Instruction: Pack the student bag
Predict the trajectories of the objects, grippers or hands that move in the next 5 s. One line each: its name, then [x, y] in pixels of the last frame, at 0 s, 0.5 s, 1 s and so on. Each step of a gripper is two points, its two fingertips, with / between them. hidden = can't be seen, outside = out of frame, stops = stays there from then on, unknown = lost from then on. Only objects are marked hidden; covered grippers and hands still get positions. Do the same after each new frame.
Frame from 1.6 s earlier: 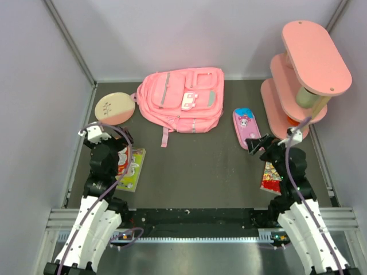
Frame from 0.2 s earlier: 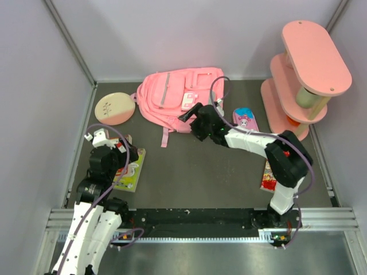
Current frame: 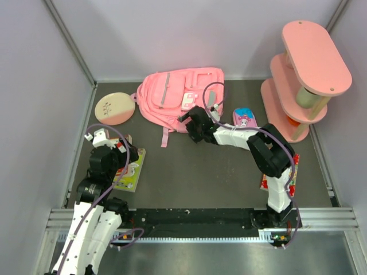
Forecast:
pink backpack: [181, 100] [182, 103] [183, 106] [183, 108] [182, 113] stops
robot's left gripper: [117, 155]/[135, 148] [119, 155]/[137, 148] [139, 156]/[156, 154] [170, 155]/[186, 159] [175, 150]/[190, 152] [182, 148]/[191, 149] [187, 146]/[190, 146] [185, 147]/[185, 147] [182, 150]/[182, 150] [182, 149]/[182, 149] [181, 147]/[181, 147]
robot's right gripper: [179, 120]/[189, 134] [193, 129]/[193, 130] [199, 130]/[199, 130] [200, 135]/[201, 136] [200, 139]/[200, 139] [200, 137]/[200, 137] [200, 137]/[200, 137] [200, 138]/[200, 138] [206, 137]/[206, 137] [207, 137]/[207, 137] [208, 136]/[208, 136]

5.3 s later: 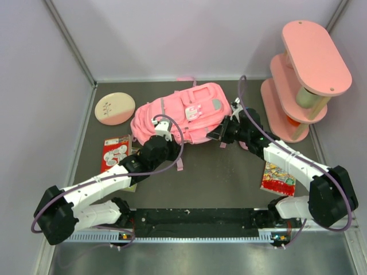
pink backpack: [181, 115] [179, 118] [178, 122] [181, 122] [186, 121] [191, 118] [188, 119] [184, 124] [188, 125] stops
robot's left gripper: [179, 146]/[179, 146] [177, 149]/[177, 149] [171, 158]/[171, 158] [187, 163]/[187, 163] [185, 160]/[185, 160] [174, 154]/[174, 154] [181, 157]/[181, 157] [189, 169]/[189, 169] [197, 167]/[197, 167] [196, 167]/[196, 167] [176, 157]/[176, 157]
robot's right gripper: [210, 135]/[210, 135] [212, 138]/[212, 138] [207, 156]/[216, 161] [196, 149]/[201, 157] [201, 148]/[201, 148] [211, 141]/[212, 141] [211, 128]/[211, 128] [224, 132]/[233, 140] [204, 151]/[210, 159] [205, 153]/[205, 153] [213, 134]/[213, 134]

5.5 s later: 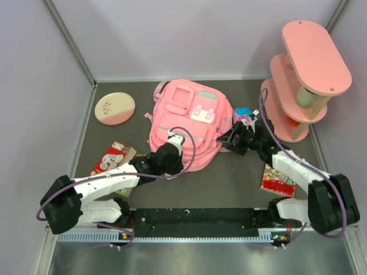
robot's left gripper: [182, 167]/[182, 167] [195, 172]/[195, 172] [194, 171]/[194, 171] [194, 171]/[194, 171] [191, 165]/[191, 165] [171, 156]/[171, 156] [170, 162]/[170, 162] [185, 165]/[185, 165] [187, 167]/[187, 167] [192, 172]/[192, 172] [191, 169]/[191, 169]
robot's right gripper: [217, 140]/[225, 147] [203, 155]/[208, 161] [202, 158]/[206, 164] [201, 159]/[203, 161] [205, 150]/[205, 150] [220, 139]/[220, 139] [208, 142]/[215, 147] [201, 156]/[206, 163] [206, 151]/[210, 156] [206, 151]/[210, 157] [209, 149]/[209, 149]

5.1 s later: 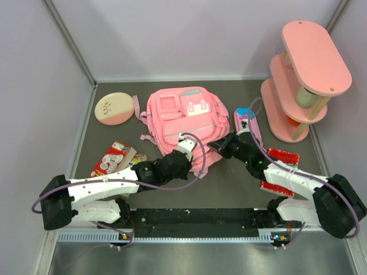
pink backpack: [188, 127] [188, 127] [189, 127] [189, 127] [189, 127] [190, 129] [191, 131] [192, 133] [193, 134] [193, 134] [194, 132]
robot's left gripper: [190, 166]/[190, 166] [187, 162]/[187, 162] [185, 161]/[185, 161] [183, 159]/[183, 159] [178, 158]/[178, 158] [174, 157]/[174, 157] [176, 170]/[176, 170] [186, 172]/[186, 172] [184, 175]/[184, 175] [178, 175]/[178, 175] [175, 168]/[175, 168]
robot's right gripper: [209, 143]/[209, 143] [212, 142]/[212, 142] [212, 141]/[212, 141] [211, 140]/[211, 140] [211, 136]/[211, 136] [212, 137]/[212, 138] [208, 137]/[213, 141] [205, 162]/[210, 168] [201, 164]/[204, 170] [201, 167]/[201, 168] [203, 164]/[203, 164]

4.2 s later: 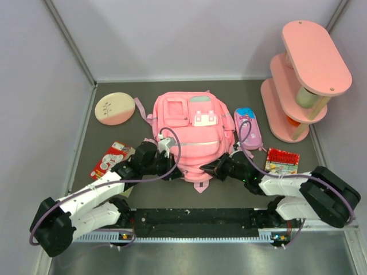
pink backpack: [193, 135] [194, 133] [195, 131] [197, 128] [199, 131] stops
robot's left gripper: [184, 175]/[184, 175] [175, 172]/[175, 172] [176, 166]/[176, 166] [174, 160]/[174, 160] [151, 157]/[151, 157] [163, 158]/[173, 159] [183, 170]/[192, 174] [191, 168]/[192, 169] [188, 165]/[189, 165] [176, 164]/[177, 164] [162, 155]/[176, 158]
robot's right gripper: [201, 167]/[201, 168] [202, 166]/[202, 166] [208, 160]/[208, 160] [211, 151]/[211, 151] [217, 149]/[217, 149] [214, 152]/[214, 152] [212, 150]/[212, 150] [213, 150]/[213, 150] [214, 151]/[214, 151] [214, 150]/[214, 150] [210, 147]/[210, 147]

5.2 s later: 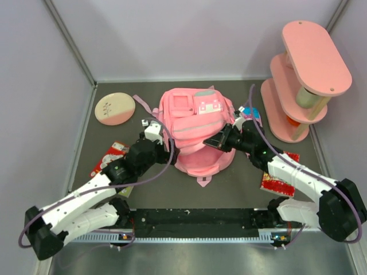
red book with white bubbles: [112, 162] [112, 162] [112, 162] [112, 162] [112, 162] [113, 162] [113, 162] [115, 164] [128, 160] [154, 153] [186, 155]
robot's left gripper: [161, 145]/[179, 150] [154, 144]/[174, 147] [109, 146]/[126, 135] [97, 157]/[110, 143] [102, 162]/[114, 148] [103, 163]/[115, 149] [104, 162]/[115, 148] [104, 162]/[116, 148] [93, 140]/[109, 129] [120, 132]/[132, 130] [153, 139]/[162, 145]
robot's right gripper: [204, 142]/[204, 142] [199, 140]/[208, 143] [183, 151]/[193, 153] [142, 152]/[151, 154] [130, 156]/[139, 159] [127, 157]/[137, 160] [124, 153]/[133, 156] [129, 156]/[129, 156] [139, 145]/[140, 145] [173, 142]/[173, 142] [211, 147]/[212, 146]

